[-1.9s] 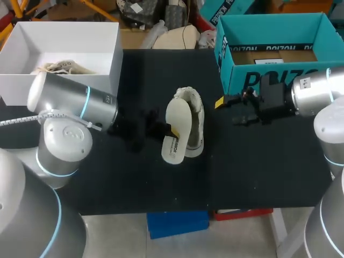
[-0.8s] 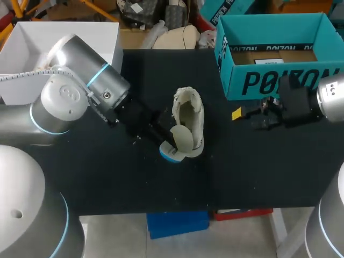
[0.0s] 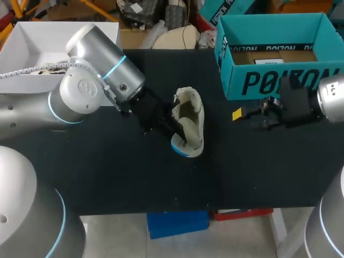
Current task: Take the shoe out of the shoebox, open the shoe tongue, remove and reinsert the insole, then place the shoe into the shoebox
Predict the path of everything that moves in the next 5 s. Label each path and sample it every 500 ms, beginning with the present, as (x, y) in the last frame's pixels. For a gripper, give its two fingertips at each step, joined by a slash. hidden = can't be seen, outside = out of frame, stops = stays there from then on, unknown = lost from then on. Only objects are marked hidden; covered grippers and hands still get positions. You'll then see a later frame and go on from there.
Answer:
white insole with blue underside: (186, 138) (189, 132) (189, 132) (190, 133) (190, 131) (190, 125) (190, 120) (191, 122) stops
robot's left gripper: (186, 142)/(184, 143) (189, 134)/(188, 135) (194, 127)/(189, 131) (196, 127)/(181, 141) (185, 143)/(182, 145) (185, 135)/(185, 136) (186, 128)/(186, 128) (189, 135)/(189, 135) (199, 126)/(186, 134) (200, 127)/(187, 133) (188, 134)/(188, 134)

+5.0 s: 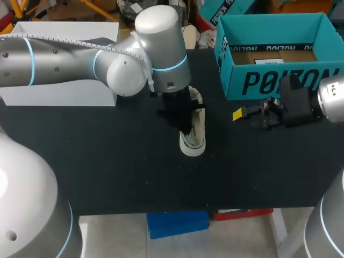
robot's left gripper: (188, 134)/(188, 134) (189, 141)/(189, 141) (195, 125)/(195, 125) (186, 79)/(186, 79) (185, 91)/(185, 91) (189, 101)/(189, 101) (188, 113)/(188, 113) (191, 105)/(191, 105) (192, 114)/(192, 114) (190, 105)/(190, 105) (179, 103)/(174, 105)

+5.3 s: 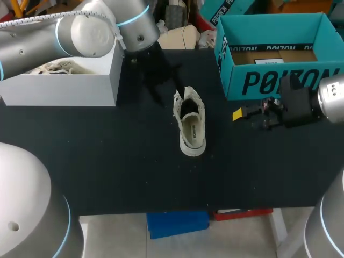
white and black sneaker: (190, 121) (190, 121) (190, 121) (190, 121) (190, 121) (191, 121) (192, 120) (196, 102) (185, 63) (129, 35) (81, 28)
white insole with blue underside: (191, 124) (191, 124) (191, 124) (191, 124) (191, 124) (191, 124) (192, 123) (197, 106) (186, 67) hidden hidden
robot's left gripper: (181, 100)/(167, 106) (187, 97)/(162, 109) (186, 97)/(162, 109) (174, 108)/(163, 110) (179, 112)/(168, 113) (184, 118)/(174, 118) (181, 120)/(180, 120) (187, 102)/(186, 102) (178, 65)/(177, 66) (119, 33)/(118, 34) (72, 36)/(72, 37)

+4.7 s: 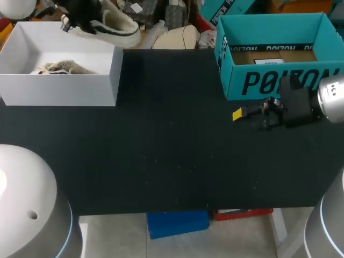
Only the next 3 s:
white and black sneaker: (103, 26) (75, 31) (60, 38) (70, 46) (74, 57) (75, 61) (75, 61)
robot's left gripper: (96, 32)/(95, 33) (62, 40)/(62, 41) (58, 47)/(58, 48) (67, 53)/(67, 54) (71, 62)/(71, 62) (77, 50)/(73, 62) (87, 35)/(83, 54)

